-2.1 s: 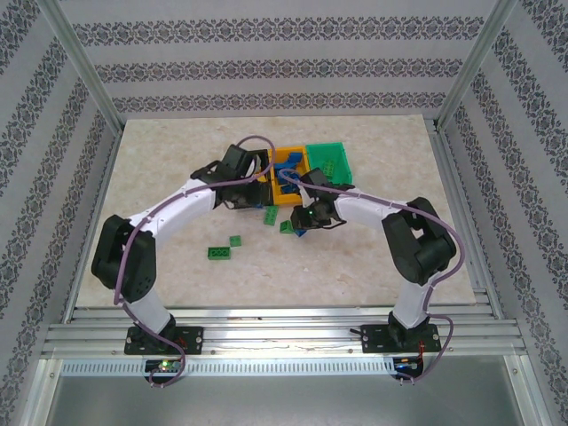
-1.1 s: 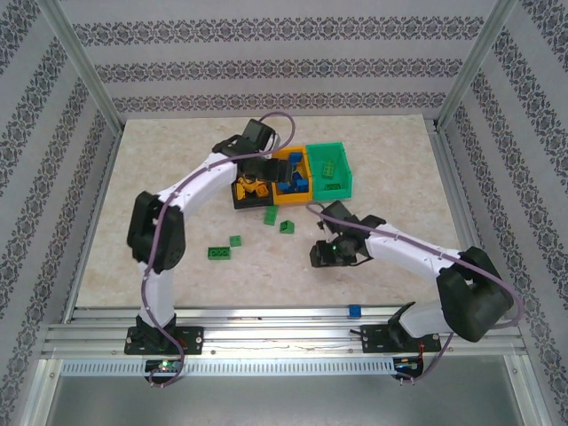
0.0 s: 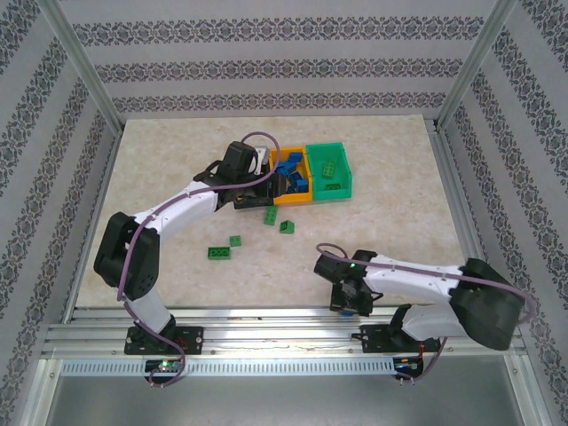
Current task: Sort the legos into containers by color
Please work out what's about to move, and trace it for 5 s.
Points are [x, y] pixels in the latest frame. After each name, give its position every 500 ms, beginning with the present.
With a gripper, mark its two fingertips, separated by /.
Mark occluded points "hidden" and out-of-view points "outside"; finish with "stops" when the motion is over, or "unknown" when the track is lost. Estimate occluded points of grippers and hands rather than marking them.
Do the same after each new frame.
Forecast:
small blue brick: [347, 311] hidden hidden [334, 281] [330, 276] hidden hidden hidden [296, 177] stops
robot's left gripper: [262, 183]/[282, 184] [262, 183]/[283, 185] [261, 185]/[282, 186] [261, 186]/[281, 187] [251, 198]/[272, 199] [234, 226]/[257, 227] [233, 227]/[255, 225] [236, 223]/[256, 219] [248, 210]/[267, 207] [258, 212]/[276, 213] [265, 215]/[274, 216]
robot's right gripper: [340, 309]/[357, 312] [336, 312]/[352, 313] [327, 285]/[344, 288] [328, 283]/[343, 283] [318, 240]/[327, 241] [286, 159]/[300, 161] [286, 211]/[301, 209] [283, 226]/[296, 225] [296, 218]/[303, 218] [319, 167]/[330, 170] [315, 192]/[330, 194]

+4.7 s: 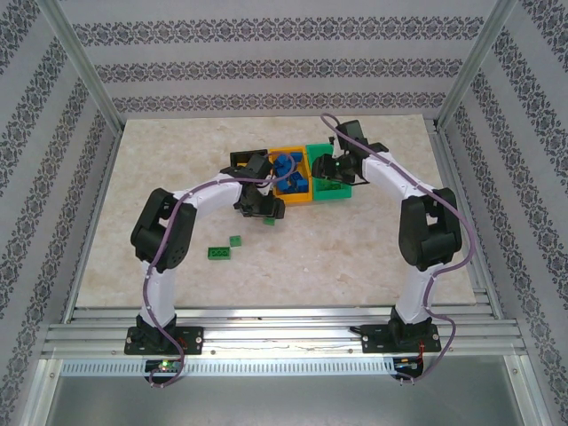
long green brick: [271, 215] [278, 202] [282, 194] hidden [322, 179] [322, 179] [322, 179] hidden hidden [322, 179] hidden
robot's left gripper: [261, 214]/[278, 216] [265, 216]/[273, 217] [296, 160]/[305, 161] [317, 162]/[333, 164] [286, 171]/[305, 174] [211, 207]/[230, 201] [188, 237]/[207, 226] [195, 251]/[210, 240] [208, 264]/[225, 254] stops
robot's right gripper: [316, 173]/[330, 176] [317, 195]/[332, 198] [333, 214]/[348, 219] [329, 234]/[345, 237] [263, 238]/[279, 235] [231, 245]/[246, 240] [224, 243]/[239, 238] [238, 236]/[245, 234] [304, 180]/[312, 181] [322, 173]/[336, 176] [321, 180]/[337, 183]

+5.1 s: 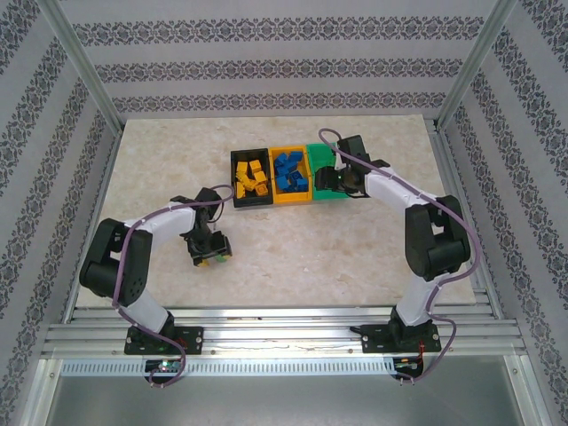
long green brick: [216, 256] hidden hidden hidden [331, 176] stops
robot's left gripper: [209, 262]/[226, 257] [231, 228]/[238, 227] [292, 165]/[298, 164] [313, 154]/[331, 154] [287, 165]/[307, 165] [209, 190]/[228, 183] [161, 217]/[181, 199] [152, 223]/[169, 202] [136, 220]/[155, 198] [141, 221]/[168, 207] [167, 202]/[198, 202]
robot's right gripper: [320, 182]/[336, 184] [323, 192]/[340, 194] [340, 202]/[356, 206] [344, 210]/[360, 214] [358, 200]/[375, 205] [383, 196]/[404, 202] [403, 201]/[431, 212] [395, 199]/[425, 209] [388, 194]/[419, 202] [366, 196]/[397, 197] [366, 194]/[397, 194]

